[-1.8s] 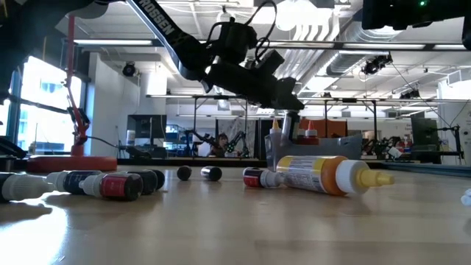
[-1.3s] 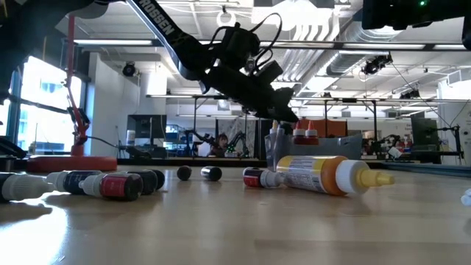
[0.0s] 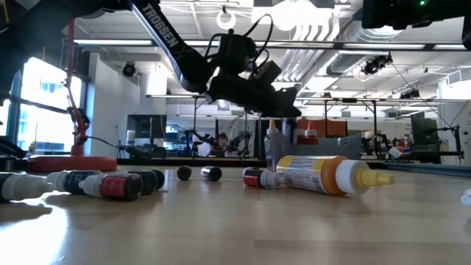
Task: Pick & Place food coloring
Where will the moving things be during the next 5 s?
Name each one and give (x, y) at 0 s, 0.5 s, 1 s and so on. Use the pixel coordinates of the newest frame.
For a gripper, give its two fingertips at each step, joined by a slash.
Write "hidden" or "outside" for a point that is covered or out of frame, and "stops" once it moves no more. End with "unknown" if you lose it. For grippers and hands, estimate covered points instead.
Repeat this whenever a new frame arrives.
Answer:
green-capped food coloring bottle: (288, 136) (286, 139) (282, 143) (280, 144) stops
robot's left gripper: (292, 114)/(298, 114) (288, 118)/(295, 119) (282, 120)/(289, 122) (282, 122)/(289, 123) (281, 122)/(288, 123) (280, 127)/(287, 127) (278, 126)/(289, 127) (282, 106)/(293, 106) (281, 128)/(285, 129) (284, 129)/(284, 129) (279, 130)/(279, 130)

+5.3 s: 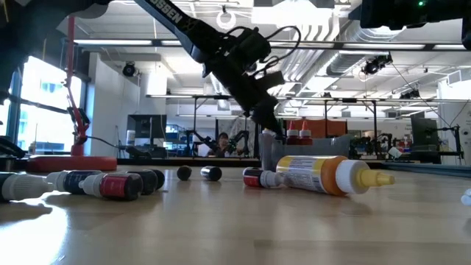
gray plastic bin: (305, 154) (305, 154) (305, 154) (298, 154) (293, 154) stops
robot's left gripper: (279, 133)/(279, 133) (283, 144)/(283, 144) (281, 144)/(281, 144) (277, 144)/(277, 144) (272, 150)/(272, 150) (270, 150)/(270, 150) (271, 148)/(271, 148) (271, 127)/(271, 127) (226, 74)/(226, 74) (219, 101)/(219, 101) (224, 112)/(224, 112)
robot's right gripper: (348, 15)/(361, 16) (349, 15)/(361, 16) (348, 15)/(361, 16) (348, 15)/(361, 16) (348, 15)/(361, 16) (348, 15)/(361, 16) (348, 15)/(361, 16) (348, 15)/(361, 15) (335, 21)/(345, 21) (296, 30)/(300, 33) (316, 49)/(319, 76)

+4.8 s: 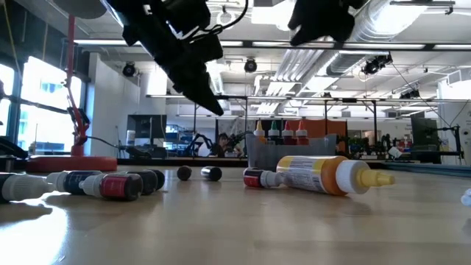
large yellow food coloring bottle: (331, 175) (331, 175) (333, 175) (345, 175) (363, 154) (372, 99) (380, 91) (418, 125) (456, 158) (470, 174) (470, 174)
small dark bottle with white cap: (264, 178) (264, 178) (264, 178) (257, 178) (247, 177) stops
robot's left gripper: (222, 114)/(222, 114) (222, 113)/(222, 113) (222, 114)/(222, 114) (222, 114)/(222, 114) (221, 114)/(221, 114) (218, 109)/(218, 109) (232, 104)/(232, 104) (236, 100)/(236, 100) stops
robot's right gripper: (291, 26)/(293, 42) (348, 104)/(358, 127) (343, 161)/(356, 171) (355, 192)/(364, 196) (423, 147)/(424, 148) (396, 102)/(398, 102) (399, 76)/(415, 83) outside outside outside (455, 114)/outside

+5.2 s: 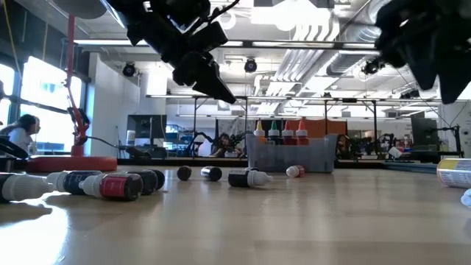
large yellow food coloring bottle: (470, 174) (470, 174) (470, 174) (470, 174) (470, 174) (470, 174) (470, 174) (470, 174) (460, 160) (394, 132) (322, 110)
robot's left gripper: (234, 102)/(234, 102) (240, 95)/(240, 95) (246, 88)/(246, 88) (244, 89)/(244, 90) (244, 89)/(244, 90) (244, 89)/(244, 90) (246, 86)/(246, 87) (246, 86)/(246, 87) (248, 84)/(248, 84) (255, 100)/(253, 100) (275, 83)/(263, 89)
robot's right gripper: (429, 91)/(449, 103) outside outside outside outside outside outside outside outside (415, 126)/(425, 140) (298, 84)/(307, 99)

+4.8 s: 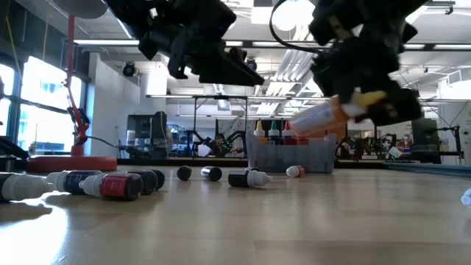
large yellow food coloring bottle: (333, 113) (305, 105) (276, 98) (269, 96) (274, 89) (281, 74) (282, 69) (282, 67) (281, 67) (283, 77) (297, 95)
robot's left gripper: (263, 83)/(256, 83) (285, 87)/(280, 100) (283, 96)/(280, 106) (278, 102)/(277, 109) (287, 87)/(290, 85) (290, 75)/(293, 71) (291, 69)/(294, 65) (291, 68)/(294, 64) (291, 68)/(294, 64) (288, 74)/(292, 71) (278, 90)/(286, 89)
robot's right gripper: (341, 104)/(352, 119) (280, 73)/(289, 88) (270, 66)/(279, 85) (276, 29)/(281, 52) (299, 55)/(301, 66) (302, 76)/(302, 79) (286, 40)/(286, 46) (267, 41)/(268, 47) (267, 49)/(269, 54) (269, 58)/(271, 61) (294, 95)/(299, 94)

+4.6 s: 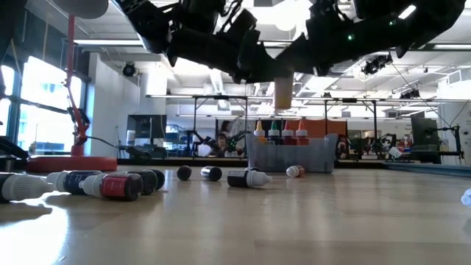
large yellow food coloring bottle: (284, 79) (300, 99) (316, 119) (326, 132) (327, 134) (328, 134) (329, 136) (331, 141) (336, 144) stops
green-capped food coloring bottle: (274, 146) (276, 146) (278, 146) (281, 146) (282, 146) (284, 146) stops
gray plastic bin: (291, 154) (294, 154) (297, 154) (300, 154) (302, 154) (305, 154) stops
yellow-capped food coloring bottle: (260, 146) (262, 146) (264, 146) (266, 146) (267, 146) (269, 146) stops
red-capped food coloring bottle: (288, 146) (290, 146) (292, 146) (294, 146) (295, 146) (297, 146) stops
orange-capped food coloring bottle: (302, 146) (304, 146) (306, 146) (308, 146) (309, 146) (311, 146) stops
robot's left gripper: (286, 77)/(292, 73) (278, 90)/(286, 89) (279, 90)/(286, 89) (280, 88)/(287, 87) (279, 88)/(287, 87) (279, 88)/(287, 87) (278, 92)/(285, 92) stops
robot's right gripper: (271, 65)/(274, 68) (295, 99)/(301, 99) (306, 117)/(312, 117) (314, 123)/(320, 123) (314, 124)/(319, 124) (314, 124)/(319, 124) (314, 116)/(320, 115) (315, 119)/(323, 119) (311, 107)/(319, 107) (301, 106)/(304, 107) (320, 133)/(320, 133)

